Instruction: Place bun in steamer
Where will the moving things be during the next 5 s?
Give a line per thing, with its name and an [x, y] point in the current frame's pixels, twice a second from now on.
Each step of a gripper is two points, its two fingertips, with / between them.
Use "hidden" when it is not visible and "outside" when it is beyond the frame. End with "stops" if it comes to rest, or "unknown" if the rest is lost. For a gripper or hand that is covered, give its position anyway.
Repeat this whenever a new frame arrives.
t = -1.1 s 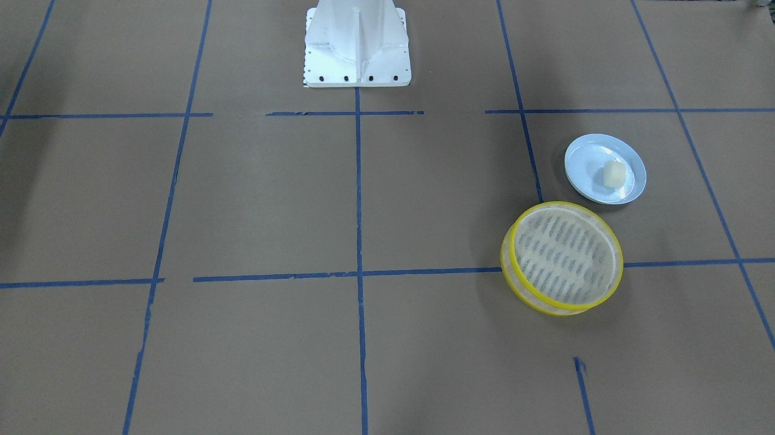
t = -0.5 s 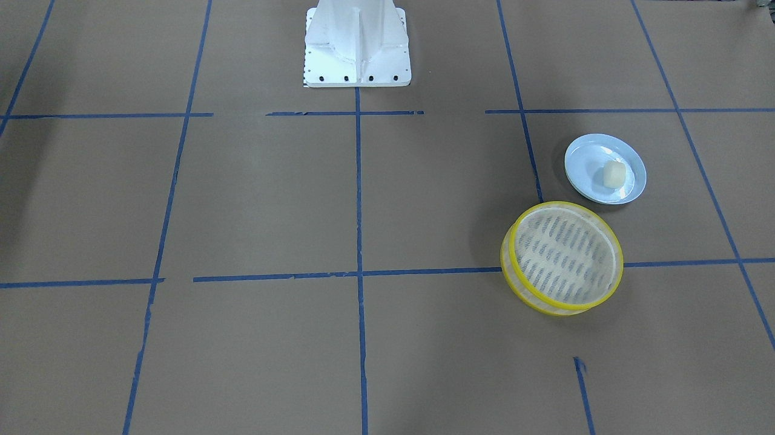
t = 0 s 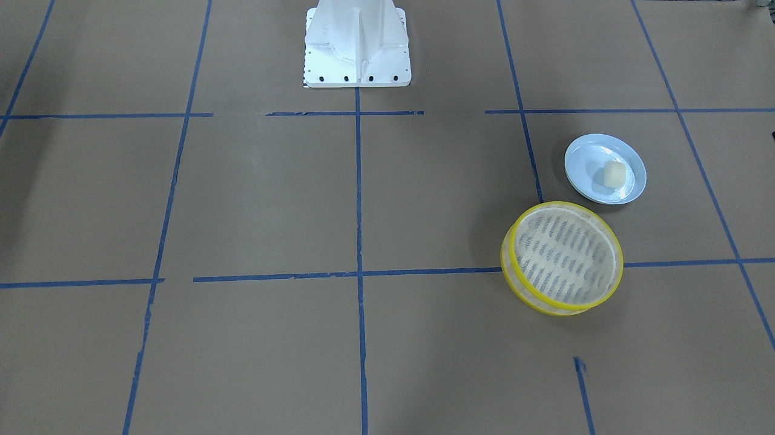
white bun: [614, 174] [614, 174] [614, 174] [614, 174] [614, 174] [614, 174] [610, 175] [606, 177] [597, 190] [583, 222] [573, 245]
robot's left gripper: outside/[769, 139] [715, 174]/[669, 166] [660, 172]/[621, 170] [640, 173]/[603, 173] [632, 173]/[599, 173] [624, 172]/[596, 173] [619, 173]/[598, 173] [609, 171]/[595, 170] [598, 185]/[585, 183] [580, 220]/[568, 220] [579, 244]/[566, 245]

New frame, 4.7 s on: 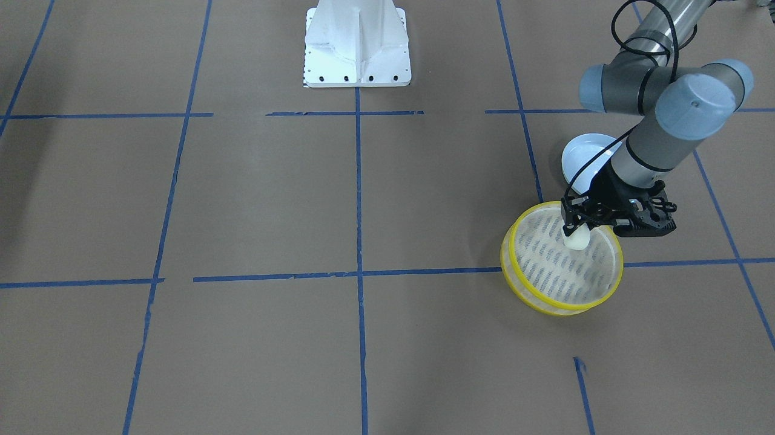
white bun: [578, 236] [570, 253] [561, 254] [555, 251] stops
robot's left gripper: [580, 232]/[567, 232] [576, 249]/[562, 251] [560, 246]/[546, 248] [564, 242]/[537, 247] [589, 245]/[548, 251] [636, 237]/[590, 239] [765, 186]/[715, 180] outside outside outside outside

